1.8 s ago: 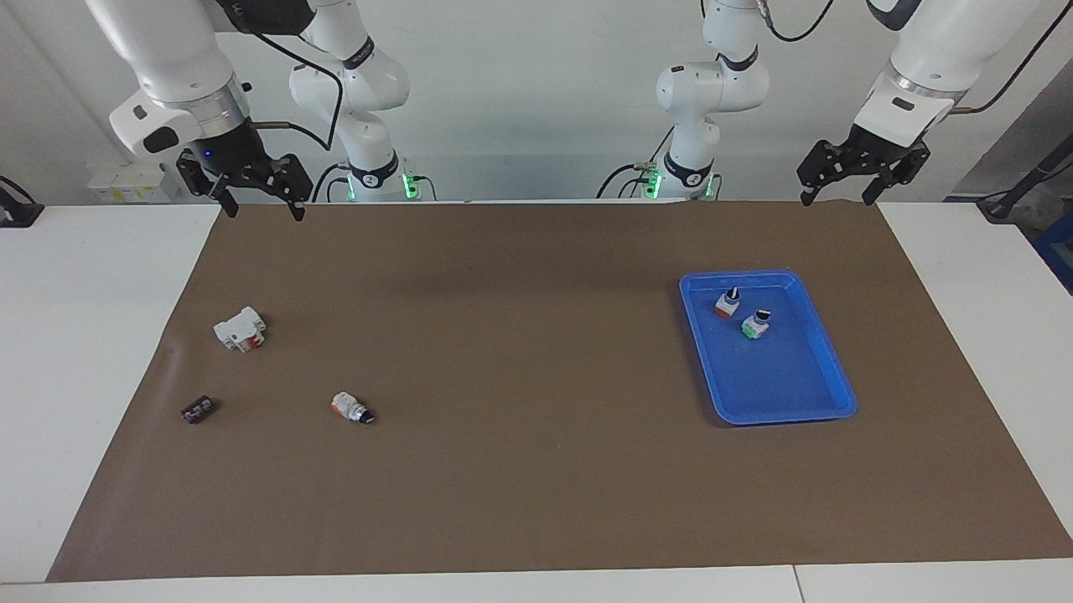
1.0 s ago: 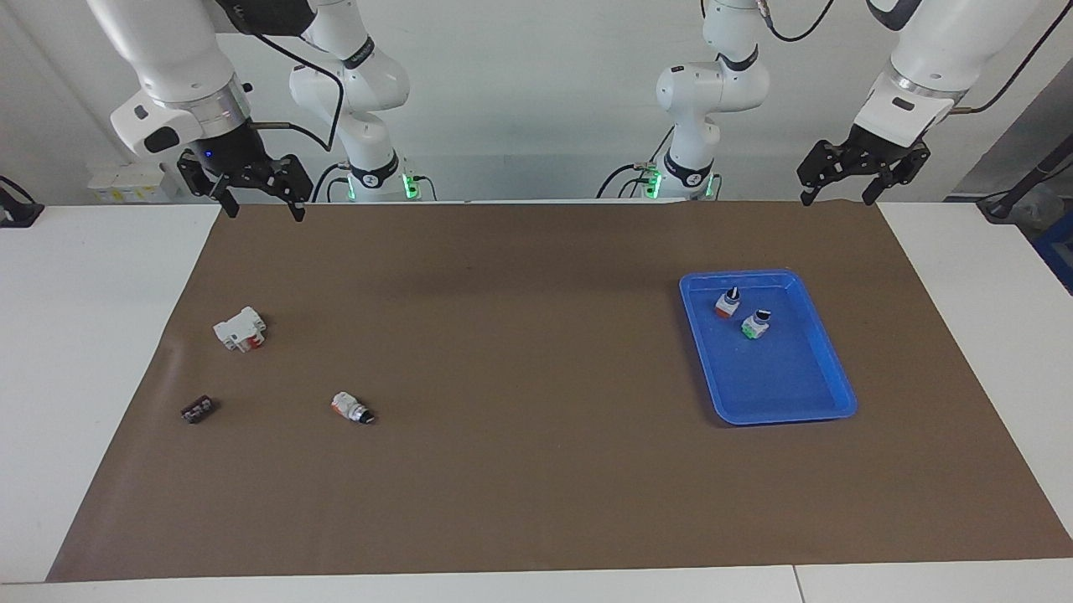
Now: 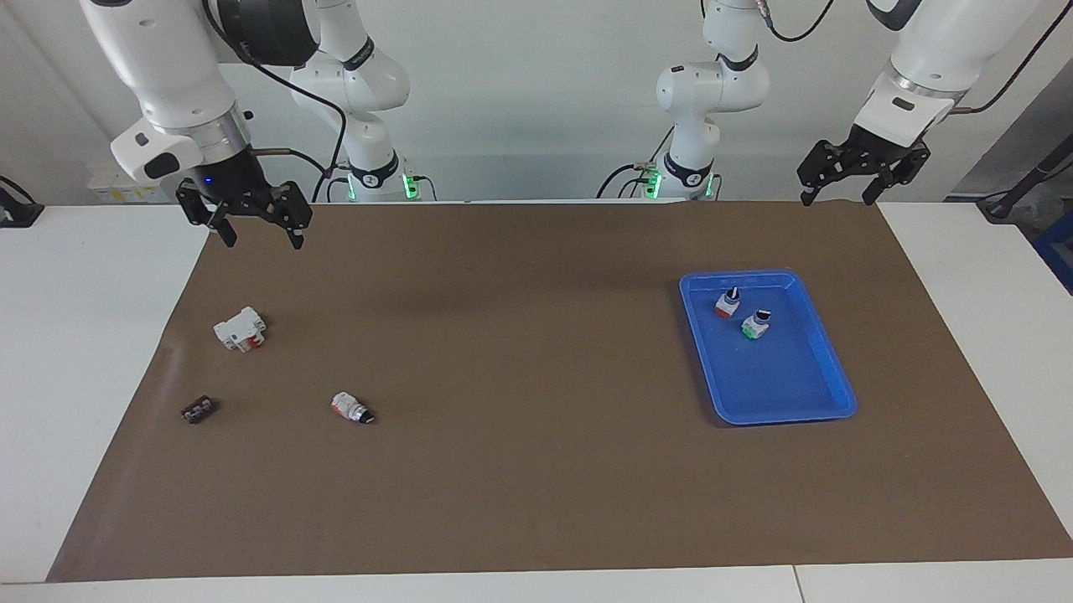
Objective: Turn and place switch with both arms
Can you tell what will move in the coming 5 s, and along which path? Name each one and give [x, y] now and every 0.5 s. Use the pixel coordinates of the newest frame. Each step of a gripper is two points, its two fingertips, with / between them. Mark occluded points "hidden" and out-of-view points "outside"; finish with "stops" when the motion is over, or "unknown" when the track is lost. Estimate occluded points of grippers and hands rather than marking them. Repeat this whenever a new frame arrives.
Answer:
white and orange switch with black knob: [352, 407] [352, 407] [352, 407] [352, 407] [377, 397] [465, 345] [563, 258] [594, 208] [597, 202] [600, 199] [607, 195]
robot's left gripper: [810, 200]/[868, 198] [810, 200]/[868, 198] [810, 200]/[868, 198] [810, 200]/[868, 198] [810, 200]/[868, 198] [810, 200]/[868, 198] [809, 200]/[867, 198] [808, 199]/[862, 191] [779, 200]/[814, 184] [760, 204]/[763, 167] [724, 202]/[703, 152]
robot's right gripper: [235, 244]/[297, 246] [275, 372]/[332, 354] [321, 404]/[363, 376] [332, 413]/[363, 391] [349, 413]/[362, 401] [462, 348]/[468, 332] [560, 279]/[560, 263] [584, 226]/[583, 210] [586, 225]/[586, 209] [586, 221]/[586, 206] [598, 214]/[598, 199]

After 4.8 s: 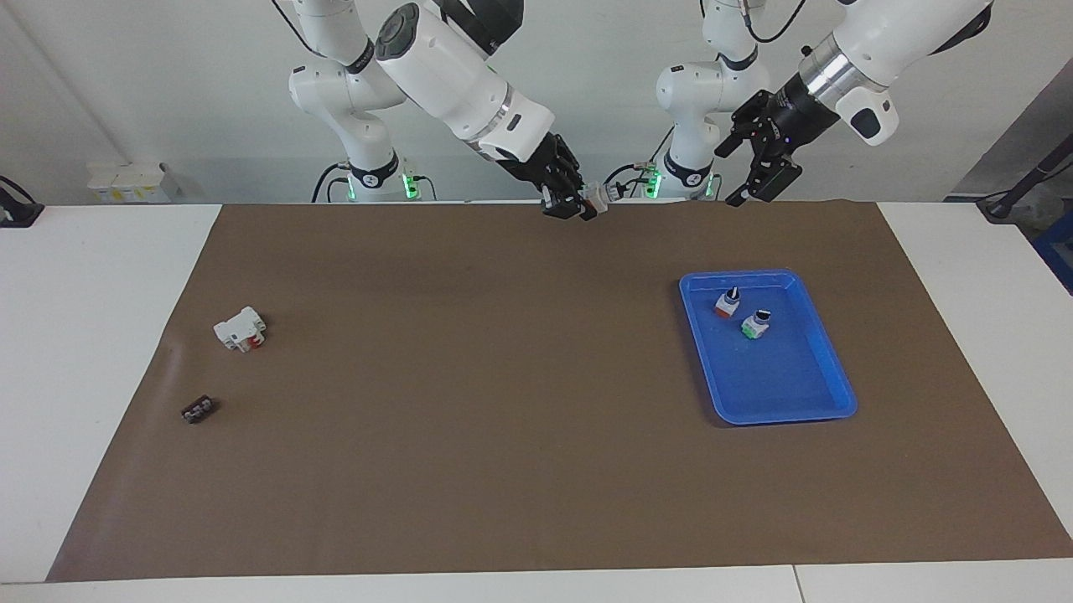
robot's left gripper: [732, 202]/[721, 156] [718, 207]/[689, 157] [691, 195]/[666, 150] [677, 199]/[652, 158] [669, 200]/[646, 161] [647, 194]/[631, 169] [642, 192]/[628, 170] [639, 186]/[635, 179] [635, 182]/[632, 176] [628, 177]/[628, 173] [629, 174]/[631, 174]

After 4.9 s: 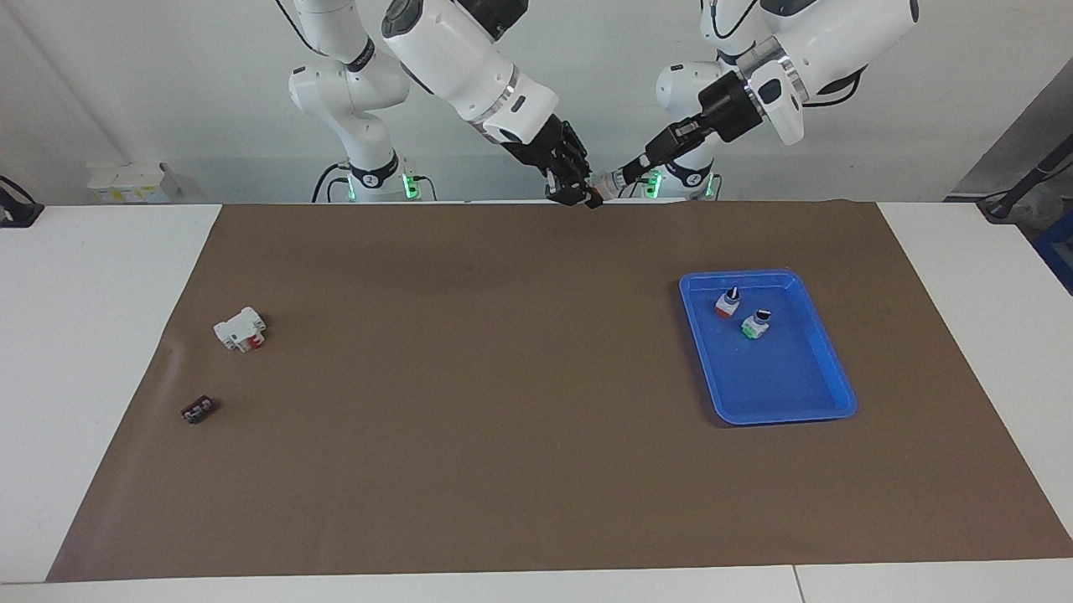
white and orange switch with black knob: [609, 184] [612, 182] [615, 179] [619, 176] [645, 207] [691, 271] [723, 325] [734, 338] stops
robot's left gripper: [629, 174]/[631, 174] [631, 171]/[634, 173] [635, 169]/[638, 171] [638, 161]/[643, 163] [665, 191]/[669, 193] [713, 252]/[718, 252] [732, 322]/[737, 321] [743, 325]/[750, 325] [727, 310]/[770, 308] [764, 256]/[817, 256] [780, 215]/[840, 216]
robot's right gripper: [598, 204]/[599, 189] [601, 203]/[601, 188] [605, 201]/[605, 186] [592, 206]/[598, 165] [463, 272]/[491, 225] [384, 299]/[436, 267] [314, 290]/[378, 281] [232, 223]/[297, 227] [223, 218]/[285, 223] [228, 211]/[288, 214] [229, 211]/[290, 213]

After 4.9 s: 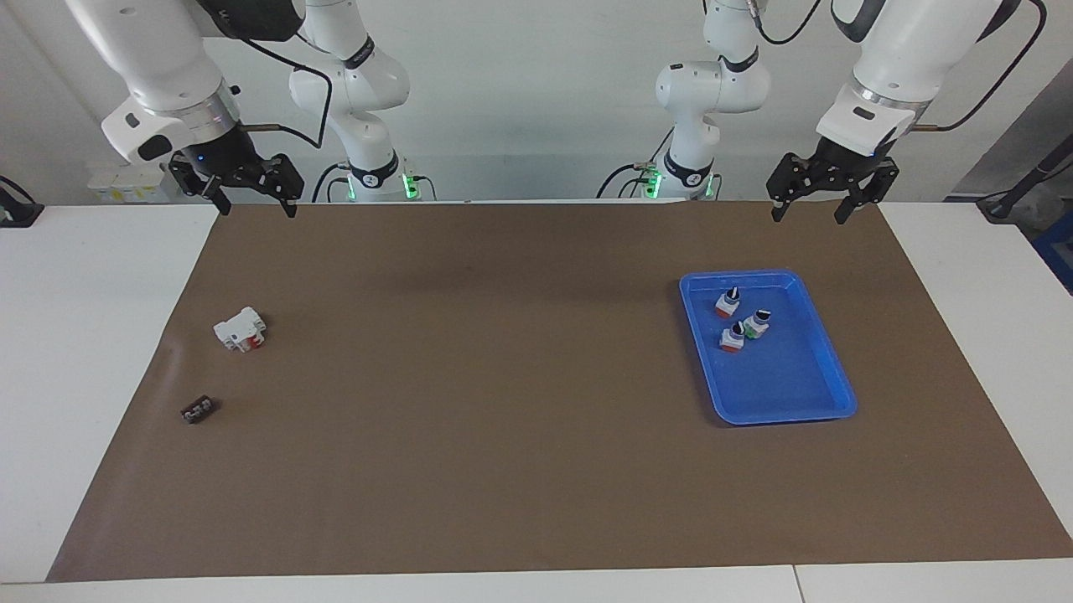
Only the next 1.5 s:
robot's left gripper: [779, 217]/[838, 218] [781, 199]/[841, 200] [790, 195]/[848, 194] [796, 191]/[853, 189]

